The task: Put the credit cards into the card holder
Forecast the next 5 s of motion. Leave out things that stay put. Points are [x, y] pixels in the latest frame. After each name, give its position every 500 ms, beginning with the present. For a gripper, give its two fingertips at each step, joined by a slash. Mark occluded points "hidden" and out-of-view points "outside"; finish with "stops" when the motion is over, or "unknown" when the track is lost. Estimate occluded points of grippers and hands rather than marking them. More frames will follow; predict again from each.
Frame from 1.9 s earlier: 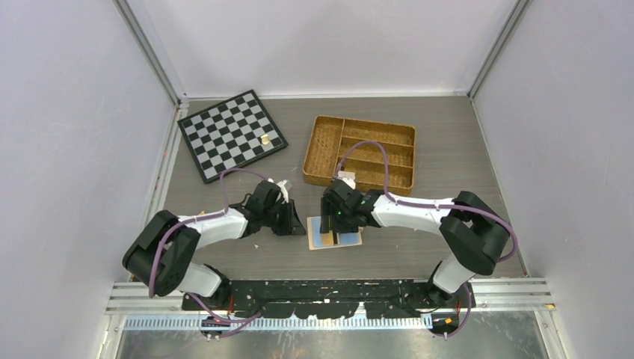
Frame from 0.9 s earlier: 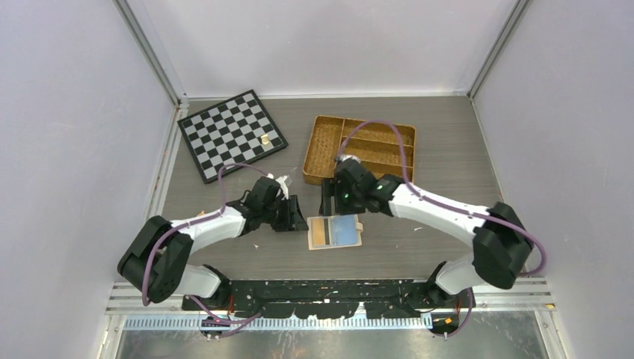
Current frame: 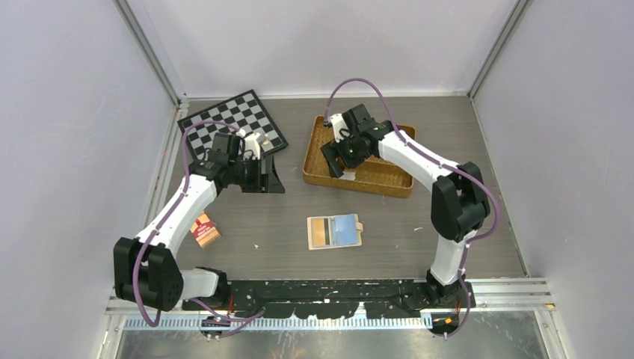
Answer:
gold card: hidden hidden hidden hidden hidden [342, 178] [346, 174] [345, 180] [332, 208] [324, 229] [318, 233]
wicker divided tray: [360, 155] [360, 156] [358, 159] [356, 162] [355, 166] stops
small white card stand: [347, 176] [347, 177] [346, 180] [344, 185] [343, 188] [339, 190] [341, 193] [341, 193] [341, 193] hidden [341, 193]
robot's left gripper: [269, 190]/[285, 190] [269, 193]/[285, 193] [269, 194]/[285, 194] [269, 194]/[285, 194] [269, 194]/[285, 194] [269, 194]/[285, 194] [271, 195]/[286, 195] [286, 195]/[298, 199] [307, 209]/[313, 218] [319, 230]/[319, 231] [314, 231]/[315, 232]
robot's right gripper: [332, 176]/[350, 163] [332, 183]/[347, 169] [330, 186]/[343, 172] [333, 186]/[341, 178] [334, 184]/[338, 181] [336, 178]/[337, 178] [345, 167]/[345, 167] [351, 165]/[351, 165] [329, 206]/[329, 206] [322, 216]/[323, 216] [343, 213]/[353, 212]

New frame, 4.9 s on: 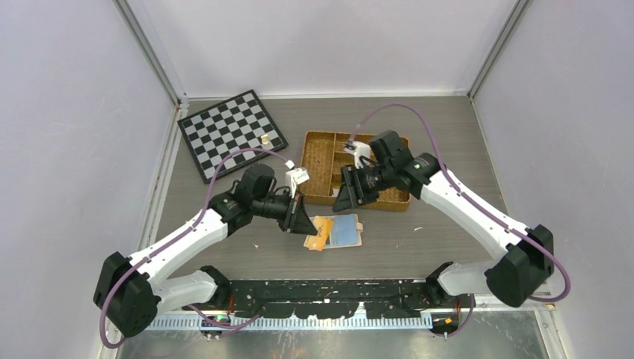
gold card: [318, 233] [320, 231] [321, 231] [325, 233] [329, 233] [331, 234] [332, 232] stops
robot's left gripper: [316, 231]/[317, 232] [317, 227]/[317, 227] [319, 229]/[319, 229] [323, 231]/[324, 231] [327, 232]/[328, 232] [328, 233]/[329, 232] [330, 230]/[330, 230] stops
robot's right gripper: [333, 210]/[344, 207] [353, 228]/[361, 229] [352, 230]/[358, 231] [354, 234]/[356, 234] stops

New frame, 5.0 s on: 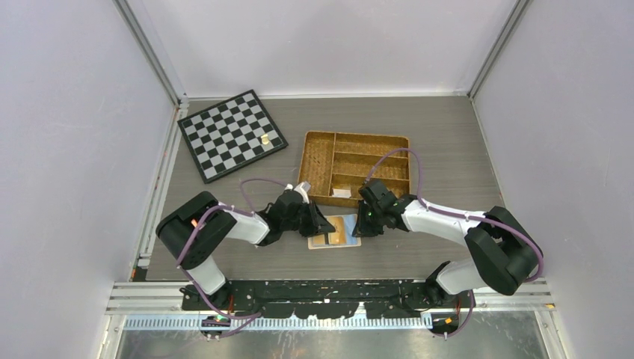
gold card: [336, 231] [336, 231] [338, 231] [340, 231] [345, 232] [348, 234] [350, 235] [352, 236] stops
robot's left gripper: [332, 230]/[334, 229] [330, 230]/[336, 229] [324, 231]/[334, 231] [332, 231]/[342, 230] [337, 230]/[346, 230] [339, 233]/[348, 233] [340, 233]/[349, 233] [343, 235]/[352, 234] stops
robot's right gripper: [354, 235]/[355, 235] [354, 235]/[355, 235] [355, 235]/[355, 235] [354, 235]/[355, 235] [355, 236]/[362, 237] stops

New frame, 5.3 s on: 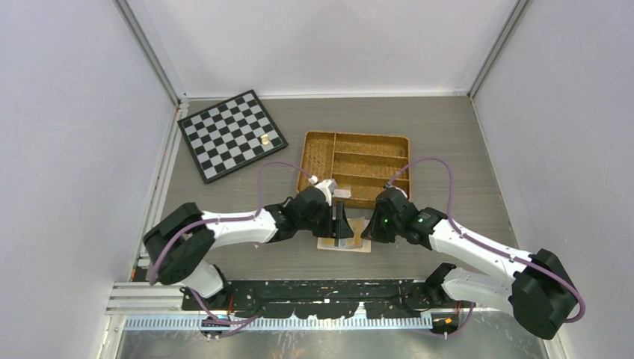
beige card holder with blue sleeves: [345, 234] [355, 233] [359, 235] stops
gold card with black stripe: [330, 233] [342, 232] [345, 234] [347, 234] hidden hidden hidden hidden hidden hidden hidden
robot's left gripper: [338, 233]/[353, 234] [320, 234]/[332, 235] [323, 237]/[332, 237] [326, 235]/[336, 235] [327, 234]/[336, 235] [331, 235]/[340, 236] [318, 222]/[333, 222] [291, 195]/[308, 190] [292, 186]/[306, 185] [296, 183]/[298, 183] [293, 182]/[295, 182]
robot's right gripper: [363, 236]/[363, 236] [358, 231]/[358, 231] [351, 235]/[352, 235] [351, 232]/[356, 233] [352, 231]/[361, 233] [361, 233]/[378, 236] [368, 212]/[393, 211] [329, 187]/[349, 173] [324, 199]/[338, 182] [324, 203]/[337, 186] [323, 203]/[335, 189]

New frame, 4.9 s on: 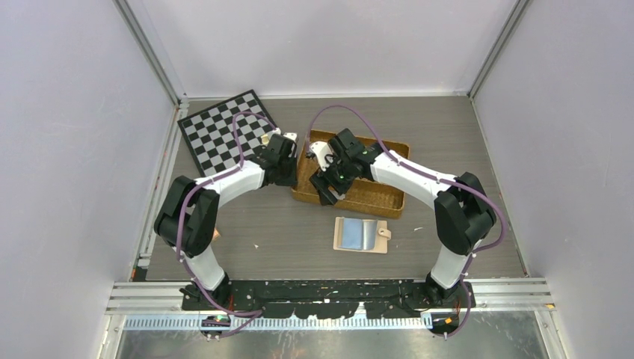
gold card with black stripe: hidden hidden hidden hidden hidden hidden hidden [343, 172] [358, 194] [366, 223] [370, 229]
wicker divided tray: [352, 174] [352, 174] [353, 174] [353, 174] [354, 177] [354, 177] [348, 171] [338, 159] [335, 152] stops
small white card stand: [337, 195] [337, 195] [336, 195] [336, 195] [334, 197] [333, 197] [329, 192] [327, 180] [325, 173] [325, 173] hidden
robot's left gripper: [293, 182]/[295, 182] [293, 181]/[295, 182] [294, 179]/[296, 179] [294, 179]/[295, 179] [293, 179]/[295, 179] [293, 179]/[295, 179] [292, 179]/[293, 179] [283, 172]/[285, 172] [280, 166]/[292, 164] [282, 161]/[302, 160] [321, 204]/[338, 209]
robot's right gripper: [323, 203]/[334, 187] [327, 203]/[340, 186] [327, 203]/[338, 187] [324, 204]/[335, 190] [325, 202]/[333, 192] [325, 198]/[330, 192] [329, 187]/[329, 187] [344, 163]/[344, 163] [367, 206]/[368, 206] [373, 227]/[373, 227] [376, 226]/[376, 226]

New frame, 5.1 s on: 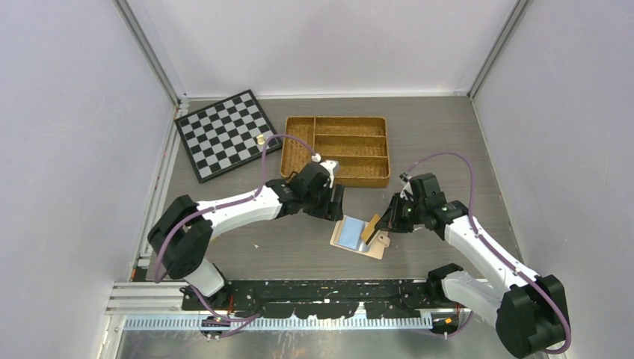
gold card with black stripe: [371, 229] [369, 230] [367, 230] [363, 236] [361, 240] [358, 239] [356, 238] stops
robot's left gripper: [324, 211]/[342, 216] [328, 216]/[344, 220] [327, 219]/[342, 223] [326, 223]/[338, 227] [333, 223]/[342, 226] stops
robot's right gripper: [377, 227]/[377, 227] [375, 227]/[375, 227] [373, 227]/[373, 228] [372, 236]/[372, 236] [368, 239]/[368, 239] [365, 237]/[365, 237] [363, 235]/[363, 235] stops

